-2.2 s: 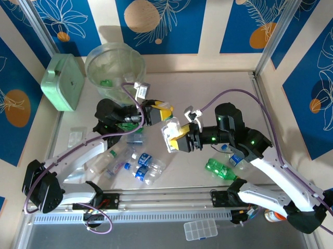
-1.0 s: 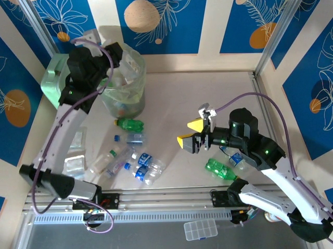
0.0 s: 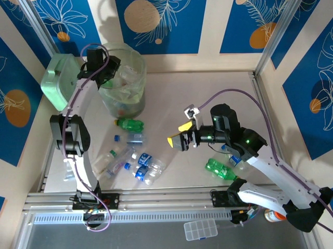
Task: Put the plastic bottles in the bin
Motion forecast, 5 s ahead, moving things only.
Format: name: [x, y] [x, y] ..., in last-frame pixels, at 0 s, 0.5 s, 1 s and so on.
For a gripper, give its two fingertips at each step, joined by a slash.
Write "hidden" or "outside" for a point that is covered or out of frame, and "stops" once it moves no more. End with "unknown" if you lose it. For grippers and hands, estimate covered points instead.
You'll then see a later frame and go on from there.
green bottle with yellow cap: [222, 170] [222, 170] [222, 170] [222, 170] [222, 170] [222, 170] [221, 169] [220, 167] [218, 165] [213, 162] [207, 155]
robot's left gripper: [115, 68]/[118, 62] [114, 72]/[121, 59] [104, 61]/[111, 47] [125, 87]/[138, 78] [116, 116]/[131, 110] [115, 117]/[130, 113] stops
robot's right gripper: [169, 138]/[179, 128] [168, 138]/[179, 128] [175, 134]/[189, 124] [203, 129]/[221, 135] [219, 141]/[234, 154] [220, 155]/[229, 173] [218, 158]/[226, 177] [217, 161]/[224, 177] [215, 161]/[220, 174] [212, 161]/[216, 171] [202, 153]/[209, 162]

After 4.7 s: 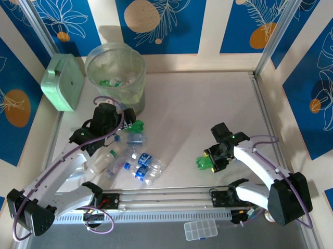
green bottle with yellow cap: [212, 161] [204, 150] [195, 131] [185, 126] [177, 124] [174, 124] [175, 124] [174, 120] [160, 100] [131, 74] [118, 62]
robot's left gripper: [116, 118]/[131, 113] [118, 117]/[133, 113] [138, 110]/[149, 112] [160, 99]/[167, 106] [173, 97]/[176, 103] [177, 102]/[177, 104] [178, 104]/[178, 107] [177, 102]/[177, 105] [159, 83]/[161, 85] [107, 52]/[111, 50] [95, 39]/[98, 36]
robot's right gripper: [208, 158]/[213, 168] [200, 146]/[207, 155] [188, 131]/[196, 133] [179, 132]/[186, 127] [170, 129]/[175, 122] [169, 133]/[172, 125] [170, 131]/[173, 123] [171, 131]/[176, 121] [180, 132]/[187, 119] [186, 132]/[193, 133] [184, 134]/[192, 136]

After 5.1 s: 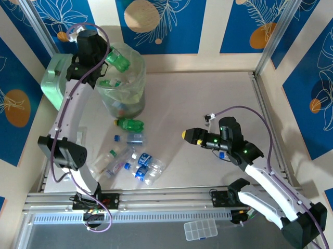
green bottle with yellow cap: [116, 59] [123, 72] [124, 75] stops
clear bottle with blue cap and label: [236, 157] [236, 157] [236, 157] [236, 156] [236, 154] [236, 153] [230, 148] [220, 150] [210, 144] [199, 120] [191, 120]
robot's left gripper: [96, 44]/[99, 42] [111, 66]/[114, 62] [108, 66]/[118, 55] [120, 74]/[138, 69] [154, 113]/[171, 117] [150, 115]/[167, 122] [151, 116]/[167, 122] [152, 116]/[169, 122] [157, 113]/[173, 118] [169, 125]/[180, 129] [181, 132]/[186, 133]
robot's right gripper: [183, 134]/[192, 137] [183, 136]/[192, 139] [185, 127]/[198, 130] [212, 121]/[230, 129] [237, 138]/[246, 155] [238, 141]/[243, 157] [236, 145]/[237, 151] [217, 141]/[219, 148] [212, 145]/[213, 152] [194, 112]/[197, 117] [186, 115]/[189, 119]

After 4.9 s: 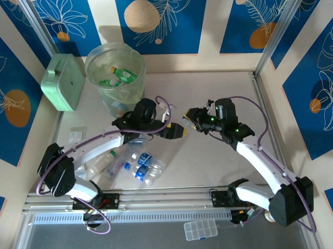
clear bottle with blue cap and label: [191, 120] [189, 120] [171, 90] [144, 71] [121, 60] [123, 63] [127, 64] stops
blue-labelled bottle with white cap: [149, 162] [149, 162] [149, 162] [149, 162] [149, 162] [149, 162] [149, 162] [149, 162] [150, 161] [151, 159] [157, 147]
robot's left gripper: [178, 132]/[186, 133] [183, 133]/[185, 133] [166, 110]/[168, 110] [124, 61]/[128, 59] [119, 74]/[122, 71] [120, 80]/[128, 69] [116, 93]/[126, 87] [110, 112]/[120, 109] [112, 119]/[122, 116] [113, 120]/[123, 117] [121, 116]/[131, 115]
robot's right gripper: [186, 115]/[189, 119] [184, 112]/[193, 123] [202, 105]/[213, 116] [210, 110]/[221, 120] [209, 112]/[221, 123] [206, 113]/[218, 123] [169, 134]/[182, 131] [148, 159]/[160, 148] [151, 166]/[162, 154] [153, 165]/[161, 156] [160, 154]/[166, 147]

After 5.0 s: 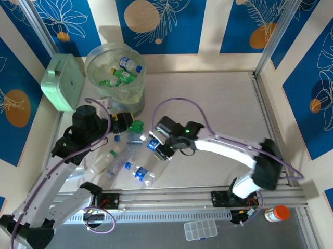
blue-labelled bottle with white cap: [157, 147] [172, 146] [179, 149] [178, 149] [176, 148] [176, 146] [176, 143] [171, 133] [155, 111] [133, 85] [120, 73]
robot's left gripper: [121, 116]/[132, 115] [155, 123]/[159, 133] [171, 134]/[173, 144] [174, 135]/[174, 144] [176, 136]/[176, 137] [176, 133]/[176, 137] [175, 128]/[176, 132] [173, 125]/[175, 130] [122, 67]/[126, 67] [98, 53]/[100, 49] [111, 69]/[113, 66]
robot's right gripper: [160, 154]/[166, 147] [171, 156]/[176, 147] [176, 158]/[179, 148] [175, 157]/[178, 148] [174, 157]/[177, 148] [173, 159]/[179, 143] [175, 154]/[183, 139] [182, 147]/[192, 132] [184, 134]/[196, 125] [182, 140]/[193, 131] [178, 142]/[191, 134]

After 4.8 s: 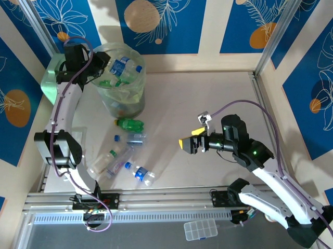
blue-labelled bottle with white cap: [120, 70] [119, 77] [117, 81] stops
clear bottle with blue cap and label: [140, 173] [140, 173] [140, 173] [140, 173] [140, 173] [140, 173] [140, 173] [142, 170] [153, 155] [165, 143] [172, 139]
robot's left gripper: [108, 62]/[109, 58] [110, 72]/[113, 67] [102, 75]/[111, 65] [100, 63]/[107, 56] [112, 71]/[118, 66] [107, 95]/[115, 90] [94, 104]/[105, 98] [93, 105]/[105, 99] [106, 105]/[118, 101] [143, 116]/[150, 116] [157, 119]/[162, 120]
robot's right gripper: [180, 140]/[192, 132] [178, 142]/[191, 134] [177, 142]/[190, 134] [176, 143]/[188, 134] [175, 145]/[188, 136] [156, 162]/[168, 149] [141, 179]/[151, 162] [145, 178]/[151, 168] [154, 166]/[160, 158] [165, 151]/[172, 145] [170, 149]/[176, 143]

